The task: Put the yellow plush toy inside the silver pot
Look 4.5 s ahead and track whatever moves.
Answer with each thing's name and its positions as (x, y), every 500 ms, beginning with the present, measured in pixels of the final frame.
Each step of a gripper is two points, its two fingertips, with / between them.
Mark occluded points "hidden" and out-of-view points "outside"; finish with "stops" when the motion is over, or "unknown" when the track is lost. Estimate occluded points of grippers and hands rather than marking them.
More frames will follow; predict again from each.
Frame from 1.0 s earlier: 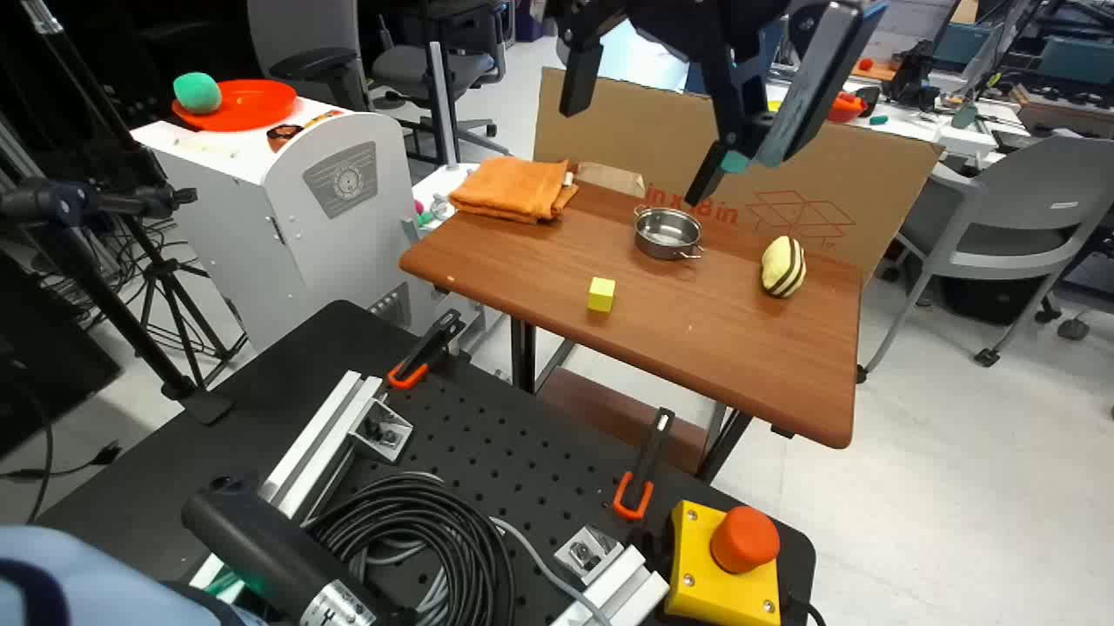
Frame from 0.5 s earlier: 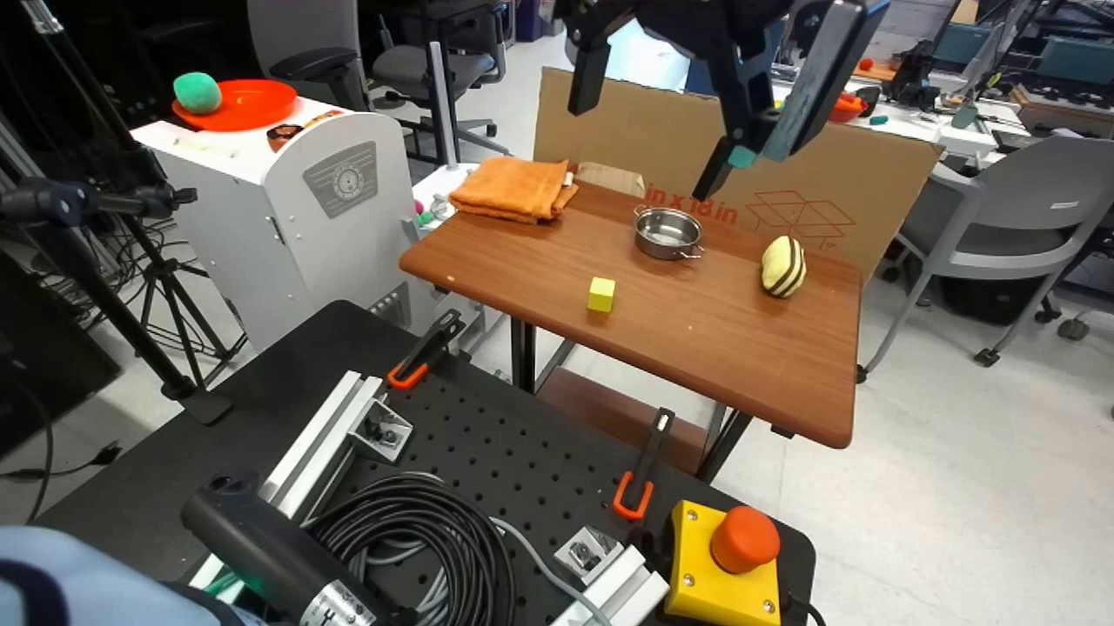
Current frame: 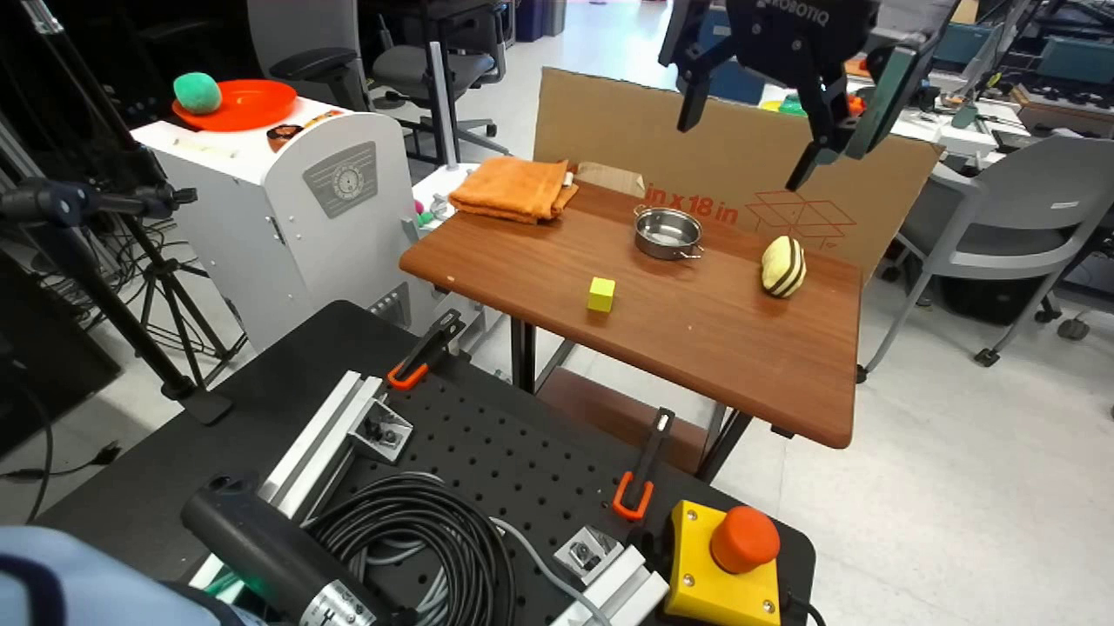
yellow striped plush toy: (783, 266) (783, 266) (784, 266) (785, 266) (776, 256) (726, 211) (667, 171) (655, 195) (665, 217) (668, 226)
gripper: (790, 183)/(690, 131) (847, 180)/(761, 146) (865, 219)/(791, 189) (828, 271)/(764, 242) (794, 291)/(751, 274) (731, 217)/(718, 213) (667, 187)/(656, 185) (660, 210)/(649, 208) (688, 222)/(650, 215) (707, 209)/(644, 197)

